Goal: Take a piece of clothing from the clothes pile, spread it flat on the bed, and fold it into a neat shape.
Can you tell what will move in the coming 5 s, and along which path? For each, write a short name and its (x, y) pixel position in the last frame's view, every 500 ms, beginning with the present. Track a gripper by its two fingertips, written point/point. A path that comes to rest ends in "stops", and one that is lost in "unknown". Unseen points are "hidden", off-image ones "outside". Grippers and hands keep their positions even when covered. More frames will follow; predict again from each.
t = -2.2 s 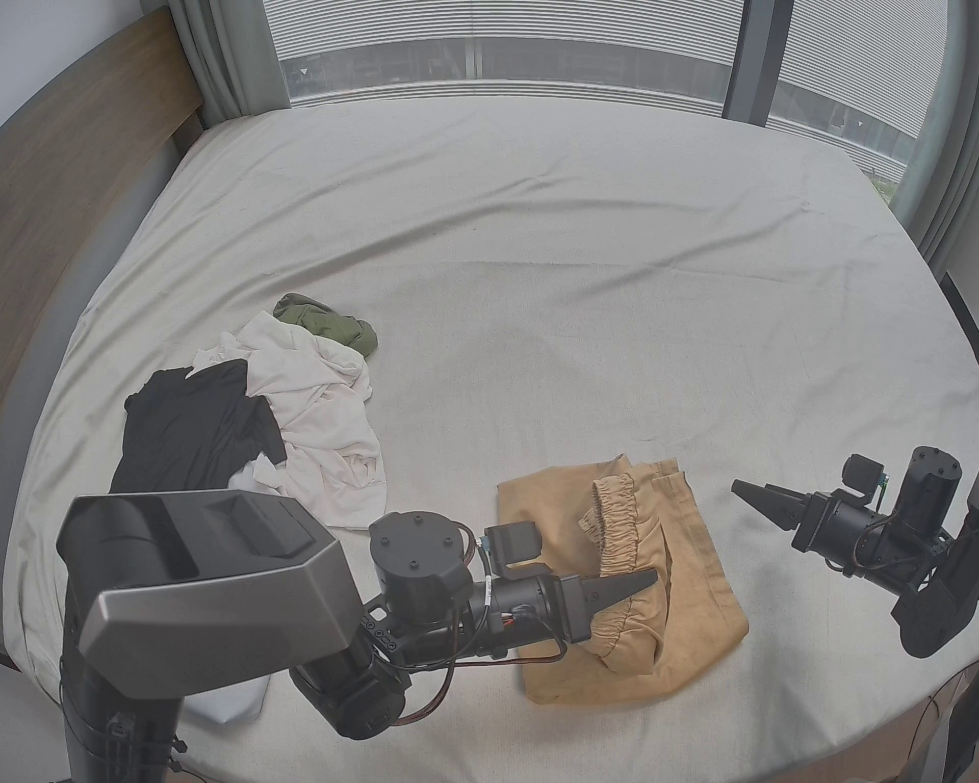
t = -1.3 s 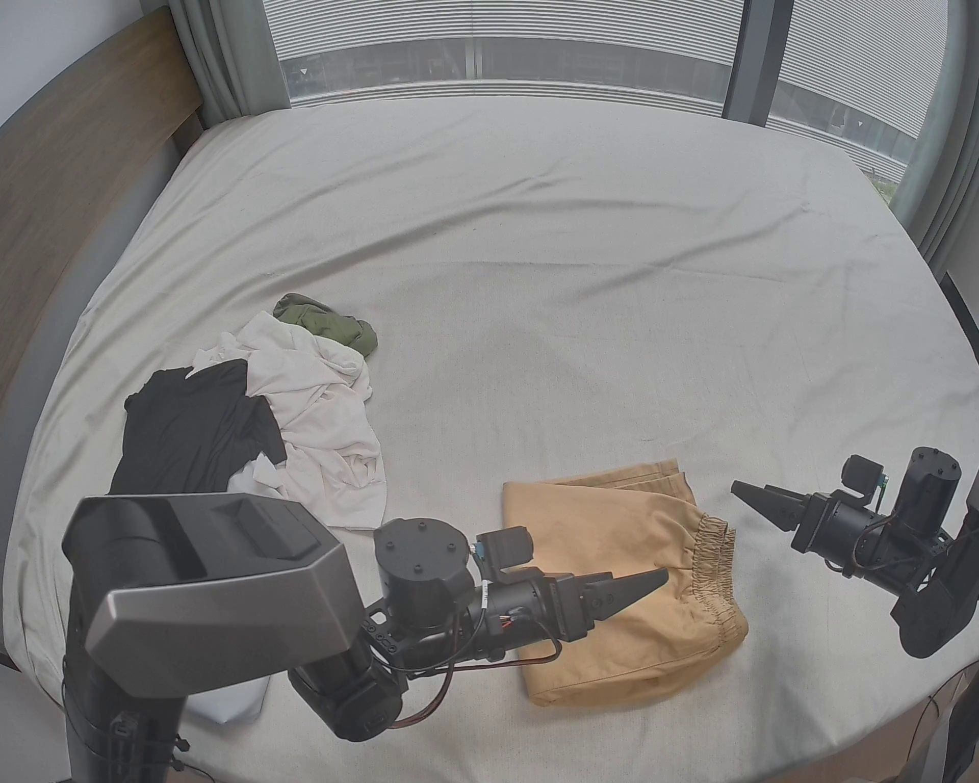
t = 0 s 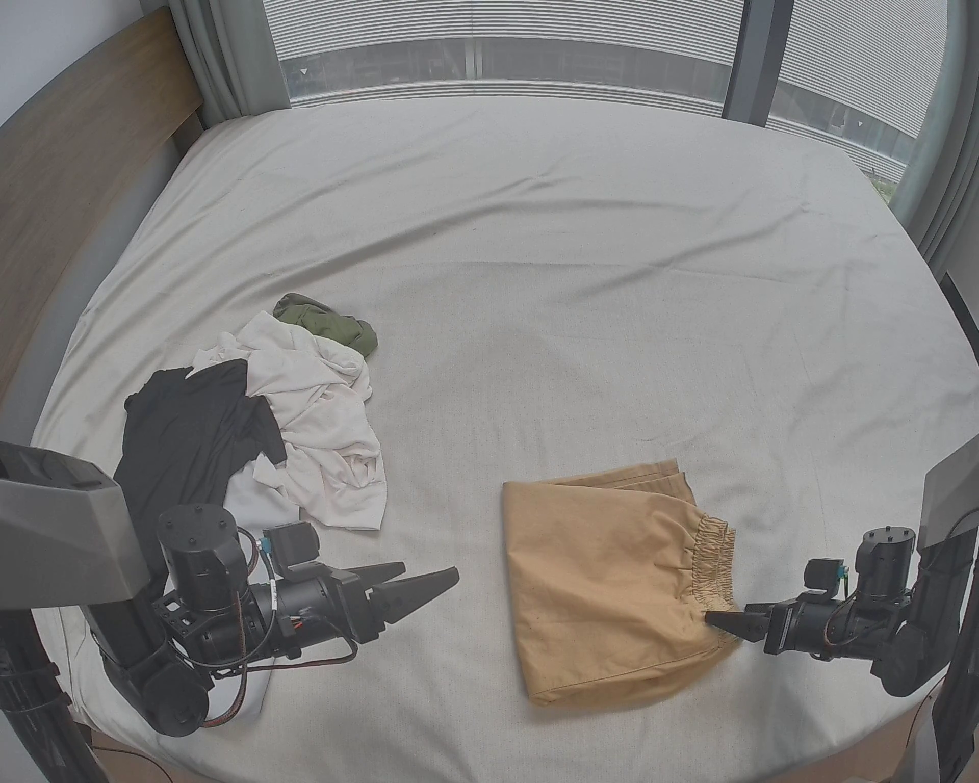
tan shorts: (616, 586) (616, 586) (615, 586) (614, 585) (614, 582) (620, 562) (622, 509) (610, 441) (597, 373) (582, 331) (564, 306)
robot's left gripper: (402, 567)/(454, 577) (403, 581)/(455, 592) (402, 584)/(454, 595) (402, 586)/(454, 597) (396, 580)/(448, 590) (389, 565)/(440, 574) (385, 559)/(436, 568) stops
robot's right gripper: (708, 615)/(747, 606) (690, 622)/(721, 625) (669, 631)/(699, 632) (675, 619)/(687, 621) (678, 610)/(685, 611) (676, 559)/(680, 560) (685, 481)/(687, 483) (679, 395)/(679, 399) (642, 311)/(644, 320) (614, 241)/(617, 252) (589, 224)/(594, 235)

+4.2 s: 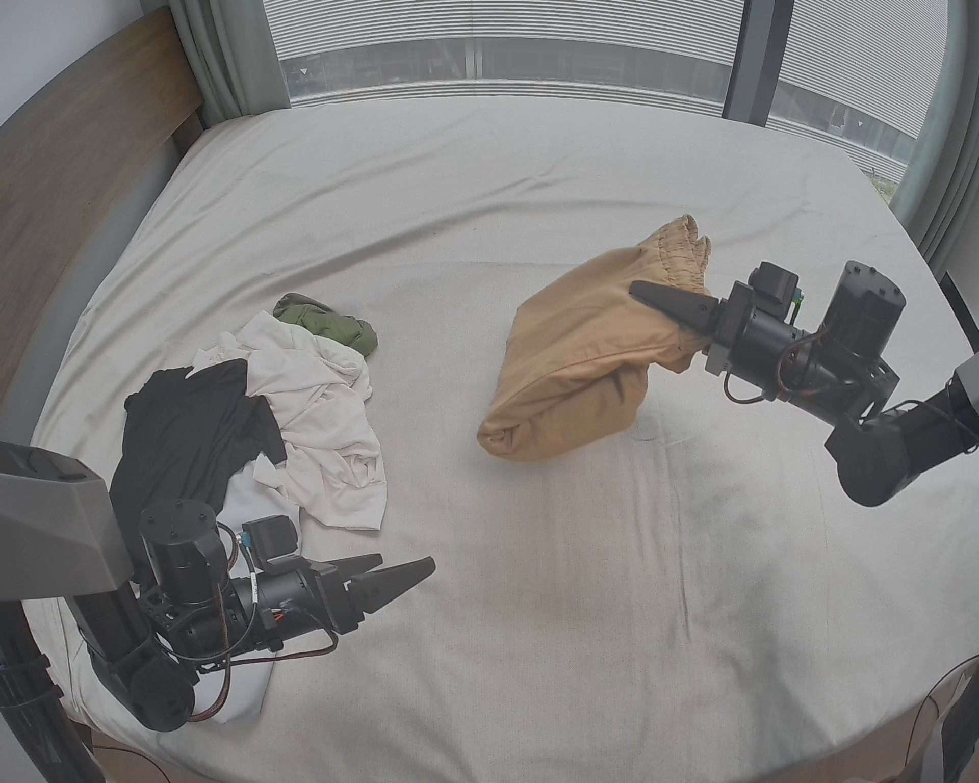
tan shorts: (592, 346) (575, 321) (557, 296) (557, 317) (561, 335) (567, 348) (573, 357) stops
robot's left gripper: (379, 557)/(429, 564) (380, 558)/(430, 566) (378, 563)/(428, 571) (378, 566)/(428, 574) (377, 563)/(427, 571) (376, 560)/(426, 568) (376, 559)/(426, 567) (378, 555)/(426, 560) (346, 554)/(384, 583) (244, 549)/(279, 595) (146, 610)/(171, 672)
robot's right gripper: (631, 275)/(634, 285) (604, 225)/(608, 236) (585, 230)/(590, 240) (588, 271)/(593, 280) (594, 303)/(600, 311) (587, 330)/(612, 358) (613, 390)/(648, 413) (667, 428)/(705, 443) (761, 436)/(787, 440) (871, 540)/(877, 510) (937, 651)/(935, 587)

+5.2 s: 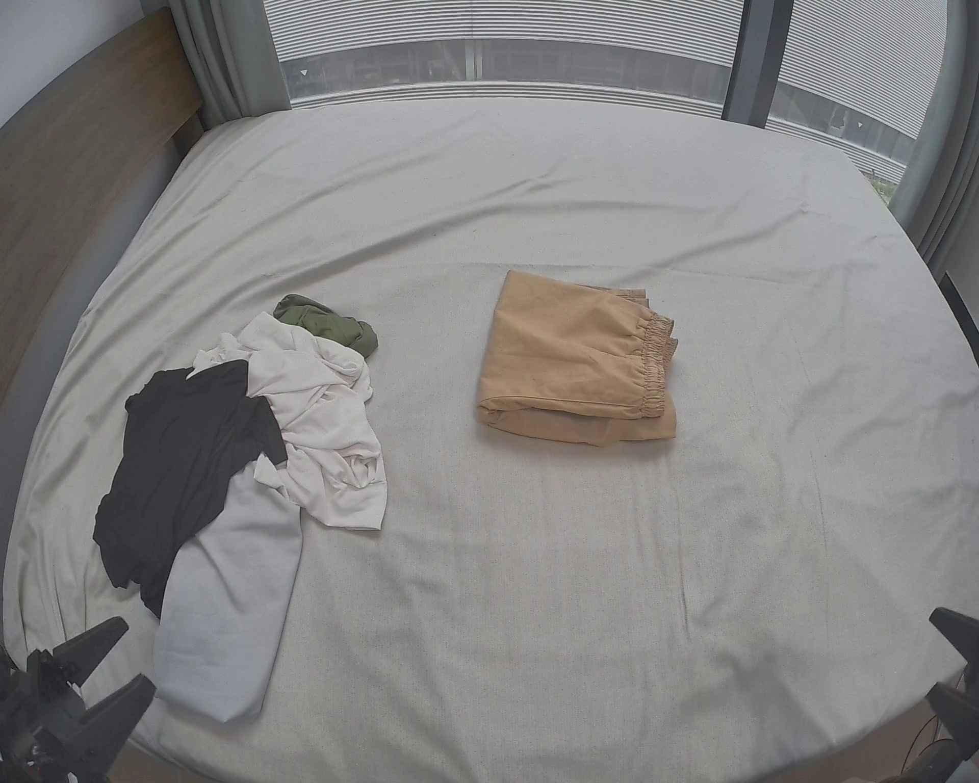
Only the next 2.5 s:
robot's left gripper: (117, 625)/(142, 685) (74, 653)/(130, 713) (41, 651)/(107, 687) stops
robot's right gripper: (934, 686)/(937, 613) (904, 685)/(942, 624) (916, 653)/(964, 616) (922, 653)/(974, 617) stops

